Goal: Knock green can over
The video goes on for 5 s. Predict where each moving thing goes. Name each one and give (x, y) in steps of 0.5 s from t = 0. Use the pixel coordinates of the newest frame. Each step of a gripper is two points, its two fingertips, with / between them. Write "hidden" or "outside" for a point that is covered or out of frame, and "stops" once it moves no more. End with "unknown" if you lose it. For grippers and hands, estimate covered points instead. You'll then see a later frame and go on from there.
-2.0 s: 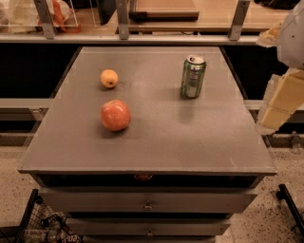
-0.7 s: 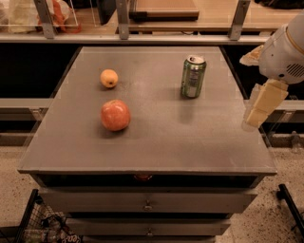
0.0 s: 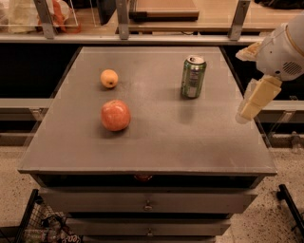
robot gripper: (240, 121)/(236, 56) (233, 111)/(227, 50) (220, 103)/(214, 47) (211, 100)/(206, 49) (207, 99)/(203, 51) (203, 98)/(199, 53) (199, 98)/(194, 54) (195, 100)/(191, 58) (190, 101)/(188, 63) (185, 100)/(185, 68) (182, 94)/(184, 75)

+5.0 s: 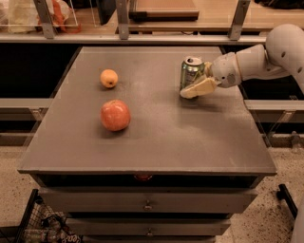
green can: (192, 78) (196, 70) (200, 65) (201, 67) (196, 76) (191, 86) (187, 93) (185, 96) (183, 98) (182, 100) (182, 101)
robot gripper: (182, 94)/(184, 75) (188, 87)/(189, 68) (196, 84)/(193, 62) (202, 86)/(193, 63) (201, 92)/(186, 72) (200, 99)/(179, 81) (199, 102)/(175, 87) (197, 105)/(172, 91) (196, 108)/(170, 93) (200, 110)/(164, 91) (213, 112)/(152, 85)

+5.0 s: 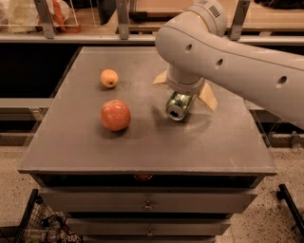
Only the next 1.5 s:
robot gripper: (213, 112)/(152, 85) (217, 107)/(159, 76) (218, 102)/(164, 66) (219, 99)/(167, 59)

